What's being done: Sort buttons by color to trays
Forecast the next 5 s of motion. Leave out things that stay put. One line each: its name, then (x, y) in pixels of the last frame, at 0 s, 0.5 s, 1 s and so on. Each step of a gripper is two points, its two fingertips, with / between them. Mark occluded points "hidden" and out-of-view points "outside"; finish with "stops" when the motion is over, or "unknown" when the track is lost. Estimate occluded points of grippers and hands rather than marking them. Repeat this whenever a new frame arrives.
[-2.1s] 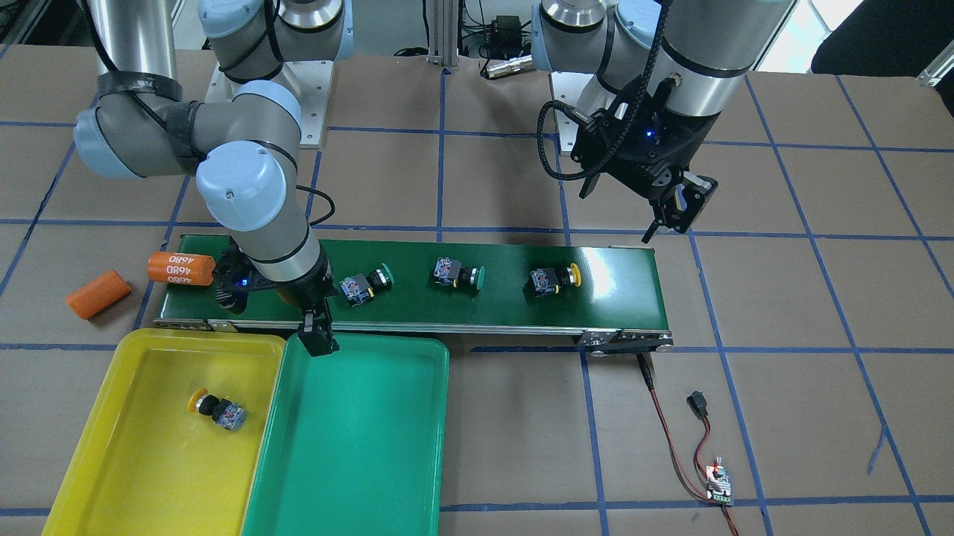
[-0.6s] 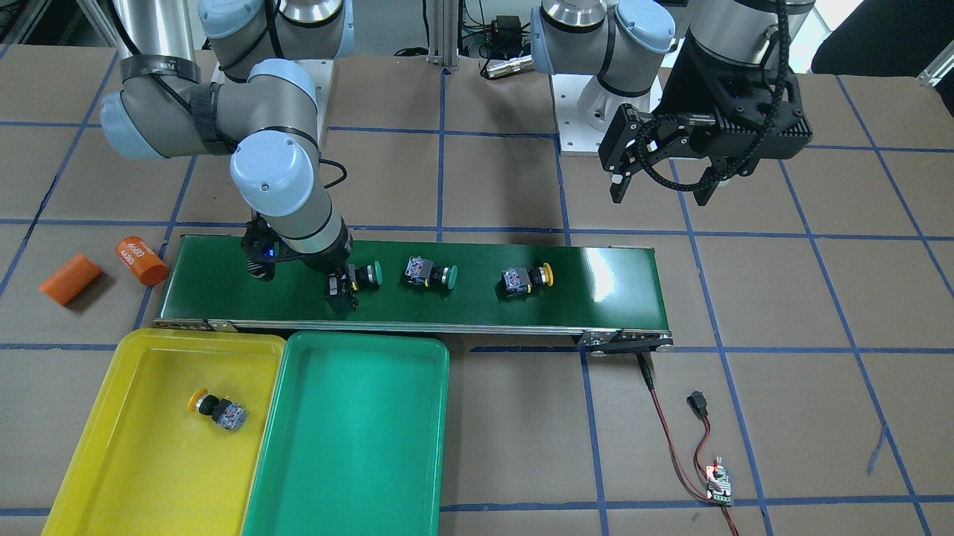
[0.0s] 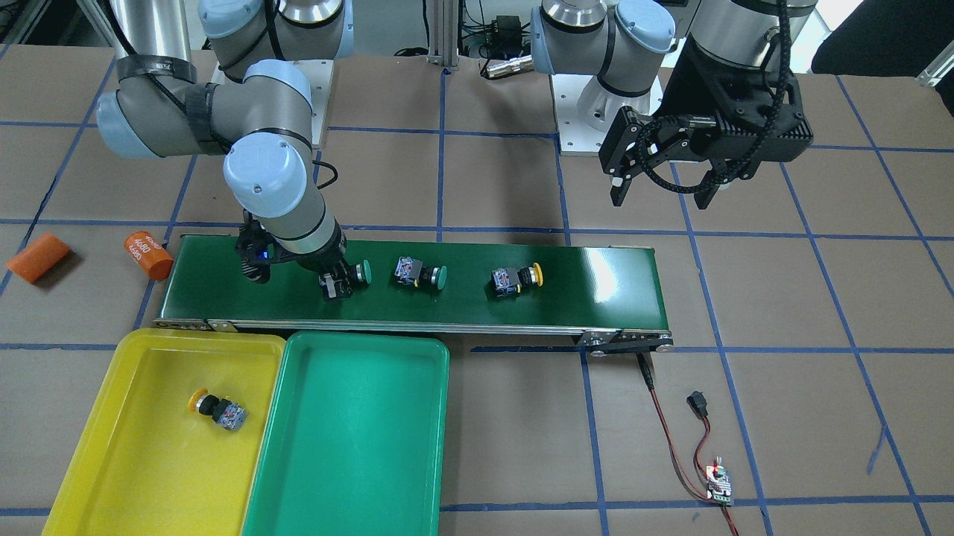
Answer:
green push button: (347, 277) (333, 325) (320, 370) (330, 380) (335, 386) (335, 386) (335, 386) (335, 386) (335, 386) (335, 386) hidden
green push button: (420, 274) (410, 273) (400, 272) (391, 272) (383, 272) (374, 272) (365, 272) (356, 273) (346, 273) (339, 282) (343, 336)
yellow push button: (516, 278) (507, 278) (497, 278) (487, 278) (478, 278) (469, 278) (459, 277) (450, 277) (440, 277) (431, 277) (421, 276)
plain orange cylinder: (39, 258) (30, 251) stops
robot's right gripper: (347, 291)/(342, 262) (325, 313)/(322, 289) (326, 379)/(323, 353) (332, 392)/(327, 358) (322, 334)/(315, 278) (324, 290)/(324, 237) (337, 292)/(339, 240) (346, 284)/(347, 234) (345, 280)/(346, 235) (337, 285)/(336, 261) (333, 333)/(333, 308)

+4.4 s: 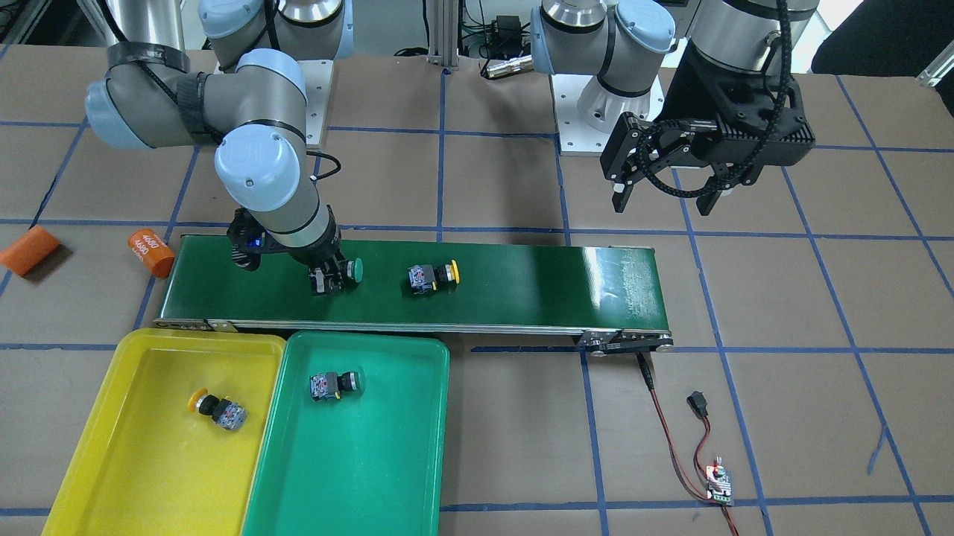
green push button: (338, 274) (342, 328) (346, 382) (351, 419) (356, 432) stops
yellow push button: (432, 277) (422, 276) (412, 276) (401, 275) (391, 275) (382, 275) (372, 275) (362, 278) (352, 281) (272, 319) (193, 357)
robot's right gripper: (339, 282)/(339, 258) (332, 321)/(331, 296) (342, 391)/(341, 365) (360, 429)/(358, 401) (349, 390)/(344, 334) (345, 303)/(343, 248) (348, 296)/(347, 245) (349, 293)/(348, 245) (343, 290)/(342, 268) (298, 319)/(296, 295) (181, 374)/(181, 349)

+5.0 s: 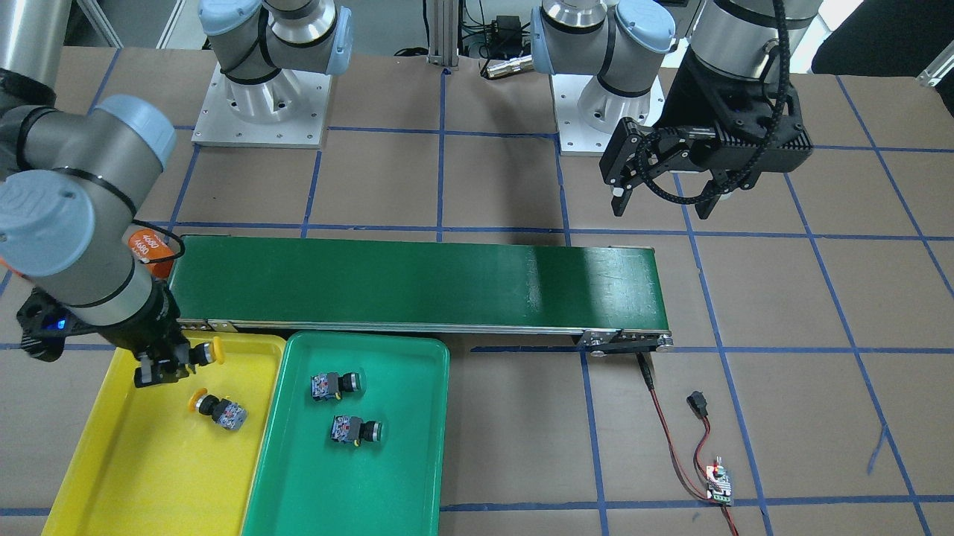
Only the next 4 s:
yellow push button: (194, 356) (183, 371) (172, 386) (167, 393) stops
robot's right gripper: (186, 371)/(186, 346) (150, 404)/(147, 379) (138, 383)/(126, 328) (158, 235)/(115, 194) (216, 165)/(148, 148) (226, 169)/(155, 159) (255, 179)/(184, 173) (257, 179)/(185, 173) (252, 164)/(178, 162)

